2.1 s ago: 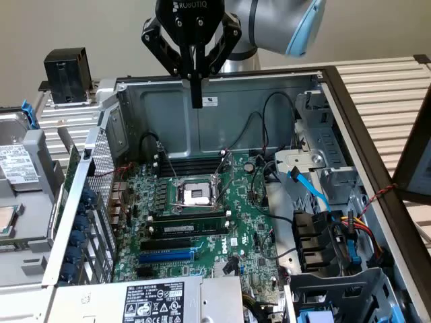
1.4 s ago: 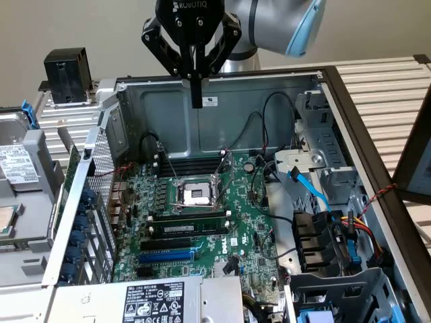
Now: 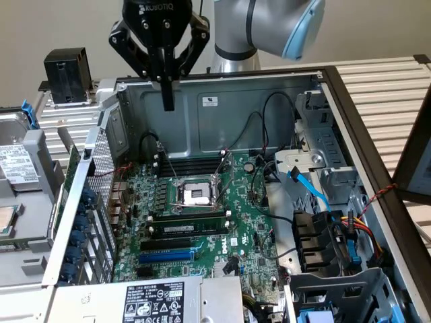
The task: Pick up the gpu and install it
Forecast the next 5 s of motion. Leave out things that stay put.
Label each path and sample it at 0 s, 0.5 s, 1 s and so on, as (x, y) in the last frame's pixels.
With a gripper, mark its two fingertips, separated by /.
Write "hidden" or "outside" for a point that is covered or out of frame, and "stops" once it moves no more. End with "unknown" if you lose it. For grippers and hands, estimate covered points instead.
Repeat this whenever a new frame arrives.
black Robotiq gripper: (166, 110)/(172, 110) (150, 112)/(156, 112) (135, 113)/(140, 113) (119, 114)/(124, 114) (102, 115)/(107, 115) (84, 116)/(90, 116) (66, 118)/(71, 117) (49, 121)/(54, 120) (35, 125)/(41, 124) (24, 129)/(29, 128) (24, 129)/(29, 128)

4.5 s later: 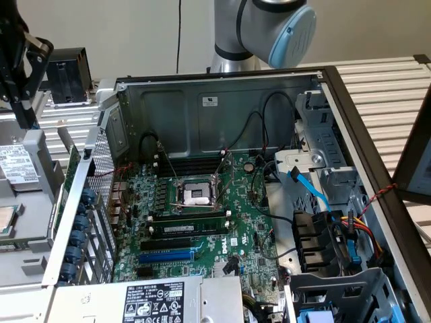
black Robotiq gripper: (24, 129)/(29, 128) (24, 129)/(29, 128) (22, 130)/(28, 130) (21, 132)/(27, 131) (21, 131)/(26, 131) (21, 131)/(26, 131) (19, 133)/(24, 133) (17, 135)/(23, 134) (17, 135)/(23, 134) (17, 135)/(23, 134) (13, 135)/(28, 134)

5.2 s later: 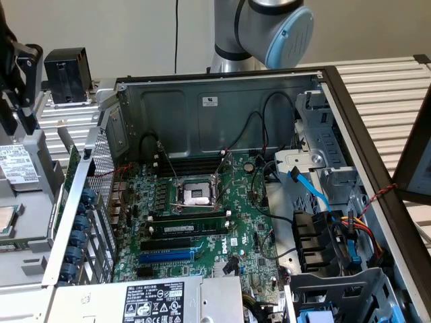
black Robotiq gripper: (11, 135)/(30, 134) (14, 142)/(32, 141) (14, 149)/(35, 148) (14, 155)/(41, 153) (13, 162)/(46, 159) (17, 168)/(48, 165) (20, 174)/(51, 171) (23, 180)/(54, 177) (26, 184)/(57, 181) (29, 190)/(59, 186) (32, 195)/(61, 192)

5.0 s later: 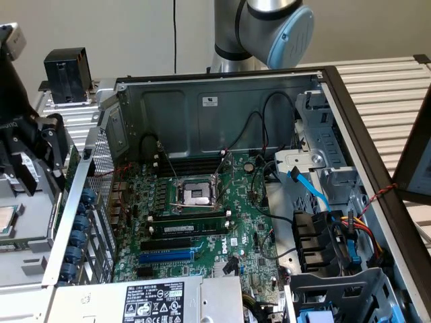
black Robotiq gripper: (32, 195)/(61, 192) (34, 200)/(64, 196) (37, 203)/(66, 199) (40, 205)/(69, 201) (43, 205)/(71, 201) (45, 205)/(73, 202) (46, 205)/(73, 202) (47, 207)/(72, 204) (49, 209)/(71, 206) (51, 210)/(70, 206) (54, 209)/(67, 206)

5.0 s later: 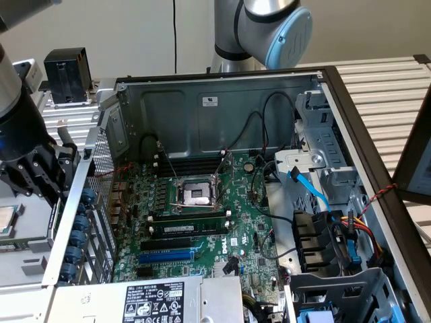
green graphics card: (65, 194) (66, 194) (66, 194) (66, 194) (66, 194) (66, 194) (66, 194) (65, 191) (63, 187) (60, 180) (57, 171)
black Robotiq gripper: (54, 209)/(67, 206) (54, 209)/(66, 206) (55, 209)/(66, 206) (55, 209)/(66, 206) (55, 209)/(66, 206) (55, 209)/(66, 206) (54, 207)/(66, 205) (53, 205)/(66, 202) (52, 200)/(65, 199) (48, 191)/(62, 191) (44, 181)/(58, 181)

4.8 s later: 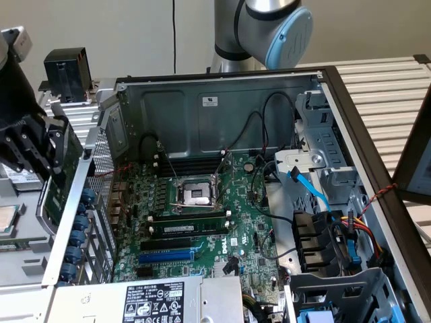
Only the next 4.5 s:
green graphics card: (59, 176) (54, 163) (49, 150) (43, 135) (38, 120) (33, 105) (31, 89) (30, 78) (32, 73) (36, 73)
black Robotiq gripper: (46, 186)/(60, 186) (41, 173)/(55, 174) (35, 159)/(49, 160) (28, 144)/(43, 146) (22, 128)/(38, 130) (17, 112)/(33, 114) (15, 95)/(31, 97) (14, 84)/(31, 86) (16, 79)/(32, 81) (19, 79)/(36, 81)

